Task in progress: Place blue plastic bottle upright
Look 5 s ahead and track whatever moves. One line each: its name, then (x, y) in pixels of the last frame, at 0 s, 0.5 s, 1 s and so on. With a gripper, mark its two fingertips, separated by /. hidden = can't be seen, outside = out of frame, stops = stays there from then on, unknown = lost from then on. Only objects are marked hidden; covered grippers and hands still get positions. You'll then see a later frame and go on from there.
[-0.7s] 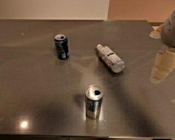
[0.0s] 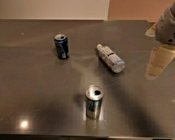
clear plastic bottle with blue and white label: (111, 59) (111, 59) (111, 59) (111, 59) (111, 59) (111, 59) (111, 59) (111, 59) (111, 59) (112, 58) (112, 55)
robot gripper: (149, 78)/(147, 34) (136, 71)/(139, 35) (123, 65)/(131, 35) (112, 59)/(125, 36) (105, 57)/(125, 38) (99, 56)/(125, 41) (96, 56)/(122, 43) (98, 56)/(119, 46) (100, 57)/(116, 49) (102, 58)/(113, 51) (102, 55)/(112, 48)

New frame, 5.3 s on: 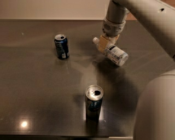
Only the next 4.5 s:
clear plastic bottle with blue and white label: (112, 52) (109, 47) (105, 43) (103, 42) (101, 41) (104, 42) (107, 43) (110, 45) (112, 47) (113, 48)
robot gripper: (100, 52)/(110, 45) (98, 48)/(106, 41) (96, 44)/(103, 36) (94, 44)/(101, 34) (95, 44)/(100, 33) (99, 46)/(103, 34) (104, 47)/(108, 36) (107, 49)/(111, 37) (110, 51)/(114, 40) (110, 52)/(115, 42)

